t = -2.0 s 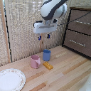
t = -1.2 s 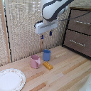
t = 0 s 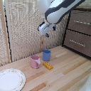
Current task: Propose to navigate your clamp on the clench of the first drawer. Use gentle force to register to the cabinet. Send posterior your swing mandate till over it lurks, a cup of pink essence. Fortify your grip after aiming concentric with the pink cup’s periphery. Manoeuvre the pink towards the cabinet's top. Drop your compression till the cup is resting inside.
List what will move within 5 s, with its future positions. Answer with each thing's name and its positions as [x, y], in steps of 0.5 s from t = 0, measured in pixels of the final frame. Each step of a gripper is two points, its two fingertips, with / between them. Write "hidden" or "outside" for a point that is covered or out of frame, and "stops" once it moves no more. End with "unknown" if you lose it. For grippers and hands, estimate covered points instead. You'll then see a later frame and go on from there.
gripper: [54, 31]/[48, 36] [55, 25]/[49, 31] [58, 23]/[52, 30] [61, 22]/[57, 30] [68, 20]/[64, 29] [77, 18]/[72, 27] [82, 16]/[78, 26] [87, 19]/[82, 28] [89, 20]/[85, 28] [87, 21]/[82, 29] [86, 21]/[83, 25]

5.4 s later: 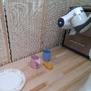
brown fabric drawer with metal handle: [80, 23] [77, 25] [77, 25] stops
gripper: [81, 23]/[81, 24] [74, 25]/[74, 27] [73, 26]/[72, 29] [71, 16]/[68, 25] [70, 15]/[67, 24] [68, 21]/[64, 30] [66, 27]/[61, 35] [64, 33]/[58, 39] [61, 38]/[54, 43] [57, 42]/[50, 45] [51, 44]/[43, 45]

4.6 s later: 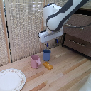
pink cup: [35, 62] [35, 62] [35, 62] [35, 62] [35, 62] [35, 62] [35, 62] [35, 62] [35, 62] [36, 61] [36, 52]
gripper: [56, 42]/[48, 45] [49, 44]/[41, 46] [42, 46]/[34, 47] [42, 48]/[34, 50] [45, 50]/[38, 52] [45, 52]/[38, 53] [44, 56]/[37, 57] [44, 58]/[37, 60] [42, 60]/[38, 61] [40, 60]/[40, 60] [40, 50]/[40, 50]

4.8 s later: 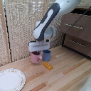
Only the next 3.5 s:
pink cup: [36, 57] [37, 45] [41, 33] [47, 20] [51, 8] [55, 2] [61, 0] [71, 0]
gripper: [40, 55]/[39, 55] [41, 44]/[41, 44] [45, 32]/[45, 32] [52, 20]/[52, 20] [57, 8]/[56, 8] outside outside outside

